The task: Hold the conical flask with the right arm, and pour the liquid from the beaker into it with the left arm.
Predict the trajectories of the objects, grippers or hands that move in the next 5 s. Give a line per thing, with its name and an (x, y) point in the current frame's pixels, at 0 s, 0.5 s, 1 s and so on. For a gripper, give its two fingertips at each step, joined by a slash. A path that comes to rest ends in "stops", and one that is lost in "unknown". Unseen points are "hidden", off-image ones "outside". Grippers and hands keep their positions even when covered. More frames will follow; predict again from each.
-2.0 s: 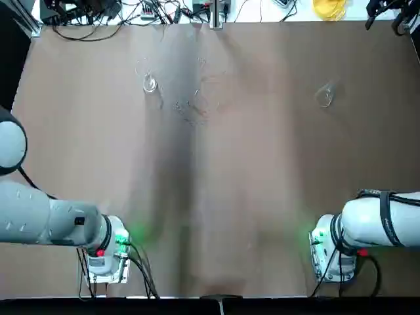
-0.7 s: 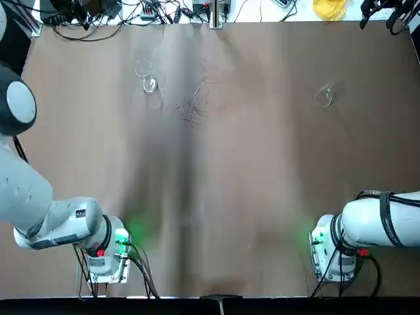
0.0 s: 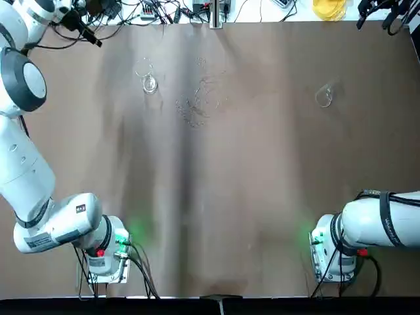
clear glass beaker: (147, 76) (147, 76) (147, 76) (147, 76) (147, 76) (149, 74) (150, 73) (152, 72) (153, 70) stops
left gripper: (98, 39)/(101, 46) (107, 38)/(112, 53) (123, 56)/(123, 73) (131, 59)/(131, 79) (139, 62)/(139, 82) (144, 63)/(144, 82) (147, 63)/(147, 82) (150, 64)/(150, 81) (152, 63)/(153, 81) (155, 62)/(156, 80) (157, 61)/(158, 79)
right gripper: (358, 28)/(384, 29) (351, 27)/(375, 31) (343, 34)/(365, 36) (340, 41)/(359, 40) (339, 48)/(355, 44) (342, 54)/(354, 51) (344, 58)/(355, 62) (347, 61)/(355, 74) (345, 67)/(350, 84) (339, 70)/(343, 89) (334, 75)/(336, 93)

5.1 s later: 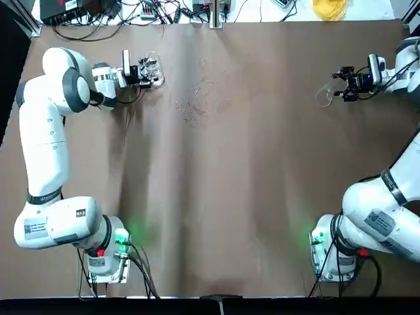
clear glass beaker: (155, 70) (155, 68) (155, 58) (157, 40) (172, 33) (187, 38) (198, 44) (202, 47) (204, 48) stops
clear conical flask: (326, 94) (326, 95) (325, 96) (323, 95) (314, 84) (289, 75) (257, 71) (239, 72) (232, 76) (224, 80) (223, 81)
left gripper: (157, 61)/(158, 79) (157, 60)/(159, 78) (156, 48)/(158, 67) (160, 31)/(162, 51) (175, 26)/(176, 45) (188, 31)/(188, 51) (196, 38)/(197, 57) (201, 42)/(201, 60) (202, 43)/(203, 62) (204, 45)/(204, 63) (205, 46)/(205, 65)
right gripper: (332, 76)/(334, 94) (330, 78)/(331, 92) (329, 80)/(330, 88) (326, 78)/(327, 87) (316, 67)/(317, 75) (290, 57)/(290, 66) (257, 52)/(255, 60) (239, 53)/(236, 61) (231, 57)/(229, 65) (224, 61)/(222, 69) (222, 62)/(220, 70)

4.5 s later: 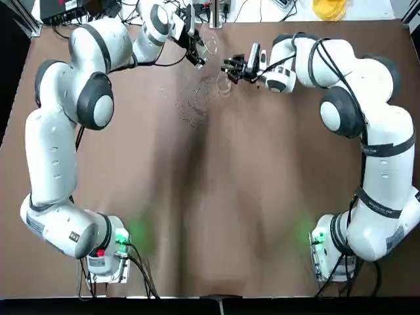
left gripper: (204, 45)/(204, 63) (205, 46)/(205, 65) (207, 48)/(206, 67) stops

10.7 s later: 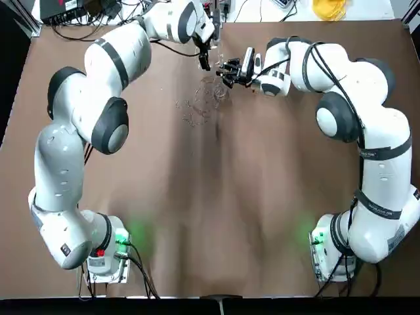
clear glass beaker: (213, 54) (204, 37) (189, 24) (160, 26) (153, 45) (152, 70) (147, 71) (143, 71) stops
clear conical flask: (220, 85) (223, 82) (231, 79) (253, 73) (282, 77) (316, 84) (319, 86) stops
left gripper: (214, 50)/(209, 70) (204, 34)/(202, 53) (189, 22)/(188, 39) (160, 21)/(161, 40) (156, 38)/(154, 58) (155, 59)/(153, 79) (150, 60)/(148, 80) (145, 62)/(143, 81) (142, 61)/(142, 81) (142, 62)/(141, 82) (140, 65)/(139, 84)
right gripper: (219, 66)/(216, 73) (222, 64)/(220, 72) (231, 60)/(229, 68) (254, 55)/(251, 63) (284, 59)/(281, 67) (320, 66)/(318, 76) (324, 68)/(322, 78) (328, 69)/(327, 80) (333, 60)/(331, 77) (346, 48)/(346, 62) (345, 24)/(345, 31)

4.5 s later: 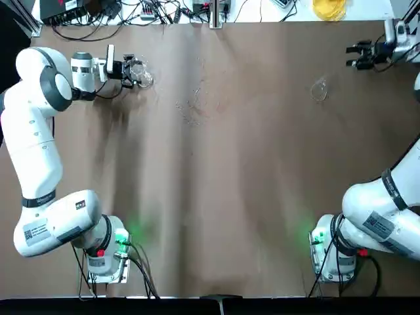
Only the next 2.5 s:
left gripper: (142, 62)/(141, 82) (141, 65)/(139, 84) (133, 55)/(133, 70) (126, 44)/(127, 55) (118, 33)/(121, 41) (108, 24)/(122, 26)
right gripper: (346, 50)/(346, 64) (345, 26)/(345, 33) (342, 17)/(348, 22) (339, 10)/(351, 13) (337, 2)/(354, 4) (347, 11)/(369, 10)

